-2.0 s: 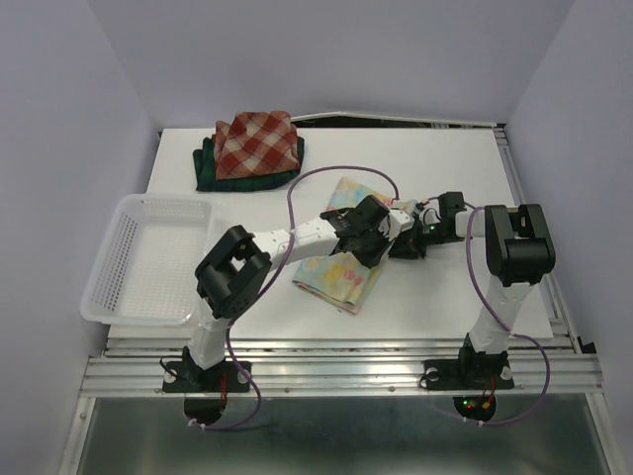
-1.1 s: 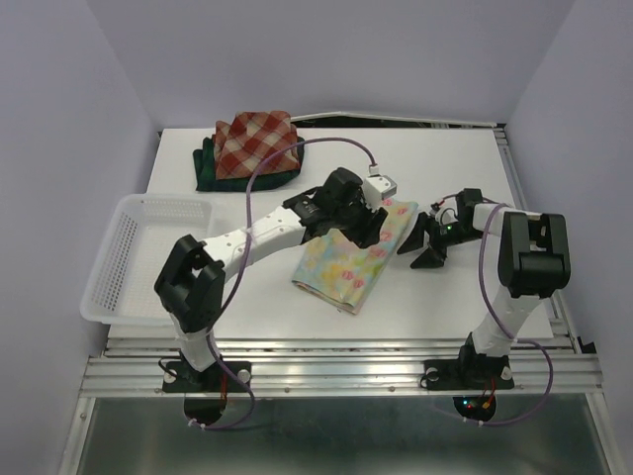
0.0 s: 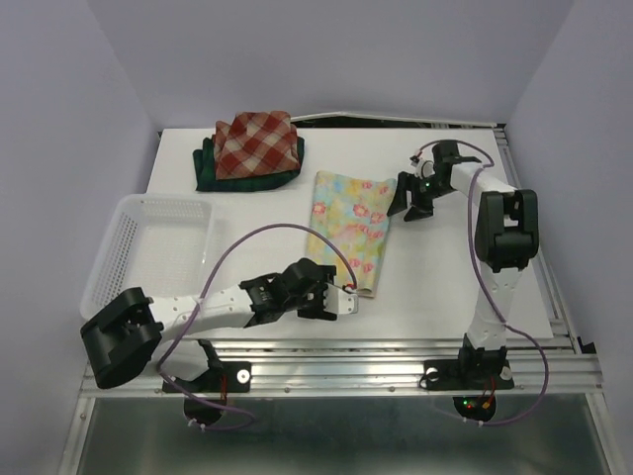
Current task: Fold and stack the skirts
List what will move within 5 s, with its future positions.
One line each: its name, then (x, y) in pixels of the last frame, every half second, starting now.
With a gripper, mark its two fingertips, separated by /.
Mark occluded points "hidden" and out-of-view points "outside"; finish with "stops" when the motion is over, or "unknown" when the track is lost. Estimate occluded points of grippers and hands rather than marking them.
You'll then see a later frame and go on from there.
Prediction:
pastel floral skirt: (348, 234) (347, 234) (346, 235) (345, 238) (343, 245) (340, 255) (340, 255) (342, 254) (342, 253) (342, 250) (344, 248)
robot's left gripper: (322, 271)/(322, 299) (327, 273)/(326, 295) (335, 274)/(334, 288) (337, 284)/(337, 284) (337, 302)/(337, 302) (346, 296)/(346, 296) (344, 279)/(344, 279) (343, 286)/(343, 286) (342, 285)/(342, 285) (337, 262)/(337, 262) (336, 257)/(336, 257)
robot's right gripper: (388, 214)/(404, 219) (354, 233)/(361, 234) (352, 259)/(358, 262) (353, 260)/(359, 262) (341, 214)/(351, 215) (318, 248)/(325, 251) (321, 256)/(327, 257) (312, 243)/(318, 244) (294, 255)/(299, 258) (295, 264)/(300, 266) (298, 253)/(308, 256)

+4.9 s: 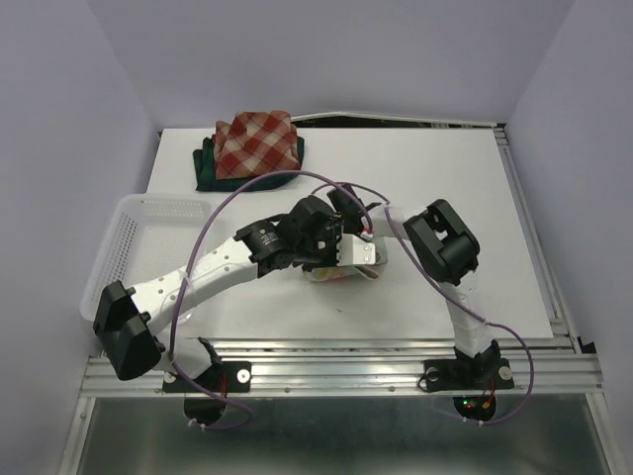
pastel floral skirt: (342, 247) (353, 251) (361, 260) (365, 257) (361, 264) (355, 273) stops
robot's left gripper: (337, 255)/(337, 255) (335, 259)/(335, 259) (340, 258)/(340, 258) (339, 272)/(339, 272) (342, 274)/(342, 274) (357, 251)/(357, 251) (359, 239)/(359, 240) (354, 221)/(356, 234) (344, 235)/(350, 244) (329, 243)/(333, 245) (321, 224)/(330, 227)
robot's right gripper: (293, 265)/(303, 268) (334, 245)/(346, 248) (343, 279)/(355, 284) (343, 192)/(359, 190) (363, 227)/(370, 225) (355, 244)/(358, 244) (353, 245)/(356, 245) (353, 244)/(356, 244) (342, 207)/(355, 204) (356, 223)/(362, 222) (373, 260)/(377, 260)

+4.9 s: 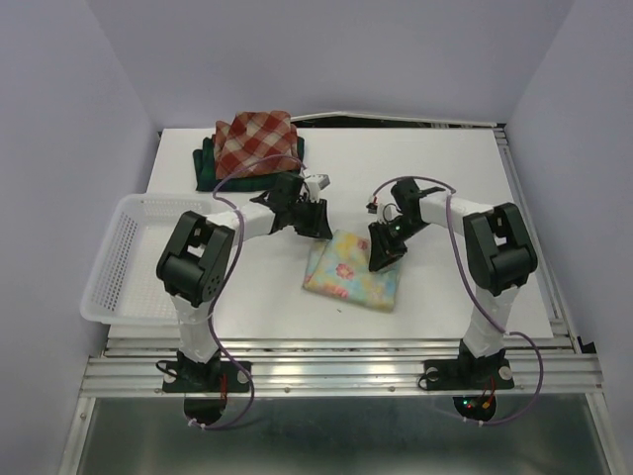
pastel floral skirt: (353, 272) (358, 266) (360, 264) (359, 264) (356, 261) (355, 261) (352, 258) (348, 254) (349, 251) (351, 247) (344, 213)
robot's left gripper: (327, 234)/(332, 236) (257, 154)/(291, 164) (246, 203)/(274, 205) (265, 237)/(288, 233) (267, 236)/(289, 232) (265, 235)/(287, 231) (287, 254)/(307, 252) (303, 256)/(323, 255) (317, 252)/(332, 249) (330, 252)/(341, 249) (326, 223)/(326, 223)
robot's right gripper: (370, 269)/(374, 269) (359, 199)/(372, 195) (311, 238)/(324, 232) (316, 247)/(327, 242) (312, 242)/(327, 236) (316, 239)/(317, 238) (314, 233)/(314, 233) (312, 227)/(312, 227) (317, 219)/(317, 219) (319, 214)/(319, 214) (333, 190)/(361, 193)

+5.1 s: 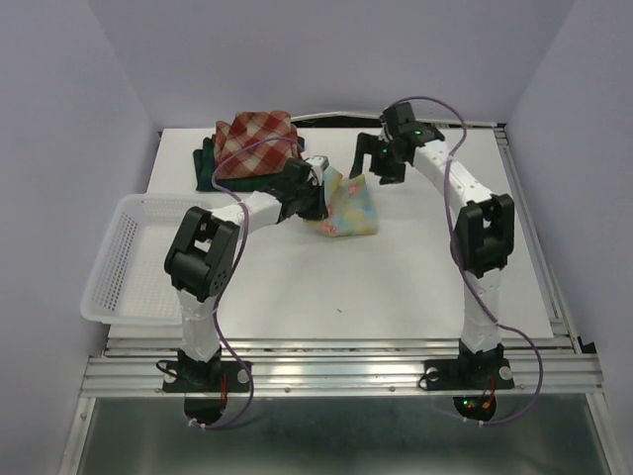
pastel floral skirt: (342, 205) (333, 176) (317, 146) (300, 132) (279, 118) (263, 120) (250, 133) stops
robot's left gripper: (326, 214)/(326, 214) (310, 170)/(311, 170) (303, 148)/(303, 149) (293, 130)/(293, 130) (276, 122)/(277, 122) (252, 138)/(253, 138) (228, 147)/(241, 146) (181, 126)/(204, 123) (203, 122)/(221, 123) (262, 162)/(288, 179) (235, 207)/(264, 223)
robot's right gripper: (352, 176)/(380, 182) (405, 183)/(432, 193) (400, 190)/(427, 200) (398, 190)/(425, 200) (398, 191)/(424, 201) (396, 197)/(422, 207) (395, 201)/(421, 211) (395, 201)/(421, 210) (397, 201)/(423, 208) (412, 218)/(441, 214) (418, 252)/(446, 244)

